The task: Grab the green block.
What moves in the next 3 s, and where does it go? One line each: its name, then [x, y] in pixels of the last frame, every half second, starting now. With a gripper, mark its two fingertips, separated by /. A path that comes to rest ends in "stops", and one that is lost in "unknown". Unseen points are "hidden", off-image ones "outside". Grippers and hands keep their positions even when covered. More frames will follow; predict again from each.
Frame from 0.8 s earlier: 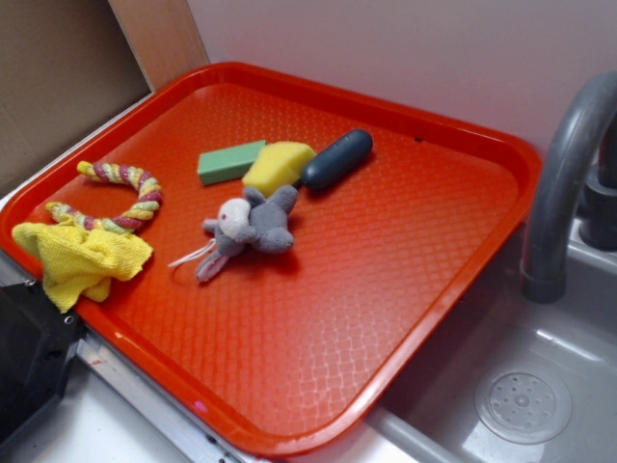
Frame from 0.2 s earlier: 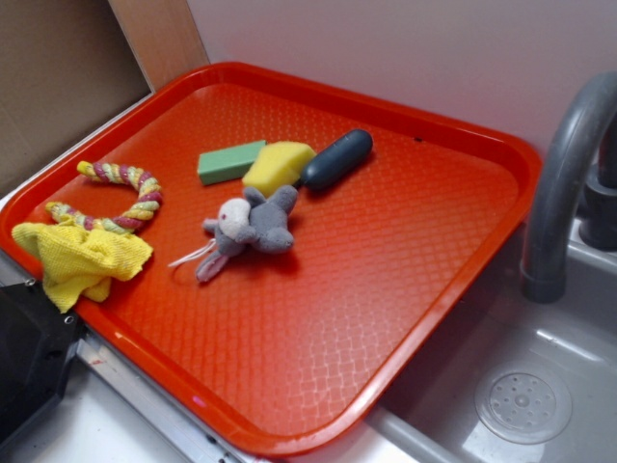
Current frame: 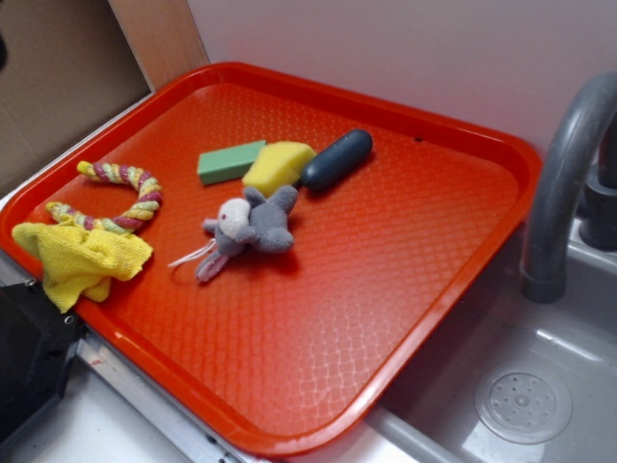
yellow sponge: [279, 168] [279, 168] [279, 168] [279, 168] [280, 166] [285, 160] [288, 156]
robot's right gripper: outside/[7, 44] [107, 39]/[119, 84] [162, 78]/[179, 122] [199, 110]/[214, 157] [213, 138]/[226, 185] [224, 134]/[237, 178] [231, 140]/[239, 172]

